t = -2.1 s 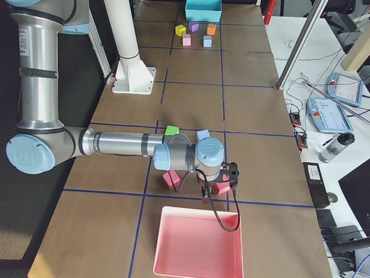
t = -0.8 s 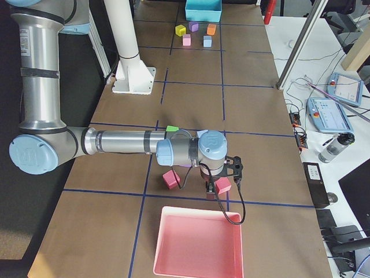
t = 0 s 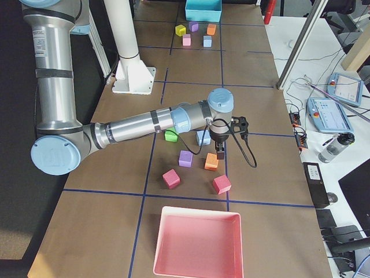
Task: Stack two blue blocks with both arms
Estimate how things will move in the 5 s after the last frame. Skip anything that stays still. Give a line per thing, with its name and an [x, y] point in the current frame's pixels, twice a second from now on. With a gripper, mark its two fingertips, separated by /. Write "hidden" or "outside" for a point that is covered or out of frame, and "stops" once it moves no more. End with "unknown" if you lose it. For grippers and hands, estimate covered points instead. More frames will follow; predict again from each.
light blue block: [203, 138] [203, 138] [203, 138] [203, 138] [204, 138] [204, 137] [204, 137] [206, 126] [209, 107] [213, 88] [212, 78]
robot's right gripper: [218, 140]/[220, 158] [212, 124]/[213, 140] [206, 125]/[207, 139] [204, 128]/[207, 141] [205, 130]/[208, 142] [203, 132]/[206, 145] [202, 134]/[204, 144] [204, 126]/[206, 134] [214, 98]/[215, 104] [216, 78]/[216, 84] [211, 76]/[211, 81]

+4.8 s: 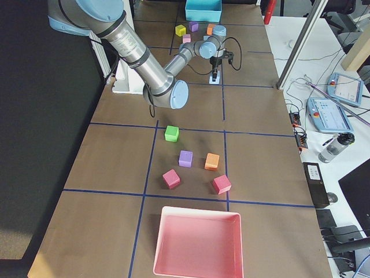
light blue block: [214, 78] [210, 78] [207, 79] [206, 80] [206, 80] [206, 80] [206, 81] [206, 81] [206, 81] hidden hidden
robot's left gripper: outside outside outside outside outside outside outside outside/[205, 4] [205, 16]/[205, 22] [207, 30]/[207, 36] [207, 35]/[207, 41]
robot's right gripper: [214, 76]/[214, 82] [208, 76]/[208, 81] [207, 78]/[206, 83] [207, 76]/[206, 84] [208, 72]/[208, 80] [208, 54]/[207, 63] [212, 53]/[212, 63] [219, 75]/[223, 87] [218, 98]/[223, 112] [215, 117]/[220, 132] [215, 121]/[220, 137]

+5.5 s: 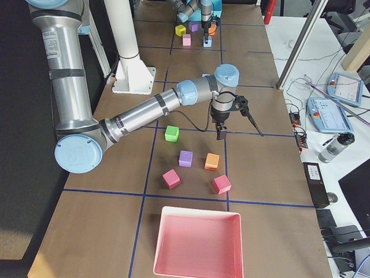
light blue block: [208, 41] [208, 41] [209, 42] [211, 43] [211, 49] [209, 62] [208, 68] [208, 72] stops
robot's left gripper: [206, 37]/[206, 43] [206, 38]/[206, 43] [204, 36]/[204, 39] [206, 35]/[207, 39] [211, 46]/[211, 50] [206, 61]/[205, 66] [206, 70]/[206, 75] [206, 71]/[206, 75] [206, 71]/[206, 75] [207, 68]/[207, 75] [207, 66]/[207, 74]
robot's right gripper: [215, 123]/[219, 139] [214, 124]/[219, 140] [215, 127]/[219, 143] [211, 141]/[214, 158] [206, 158]/[207, 177] [206, 160]/[206, 179] [206, 159]/[206, 179] [206, 159]/[207, 178] stops

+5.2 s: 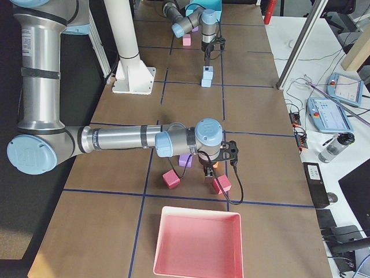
robot's left gripper: [207, 62]/[207, 70] [206, 45]/[207, 53] [213, 24]/[211, 31] outside/[215, 6] outside outside outside stops
robot's right gripper: [208, 158]/[208, 178] [206, 163]/[206, 183] [204, 172]/[204, 193] [204, 173]/[204, 193] [205, 172]/[205, 193] [205, 172]/[206, 193] [206, 172]/[206, 193] [205, 172]/[206, 193] [205, 174]/[205, 195] [204, 178]/[204, 198] [204, 178]/[204, 198]

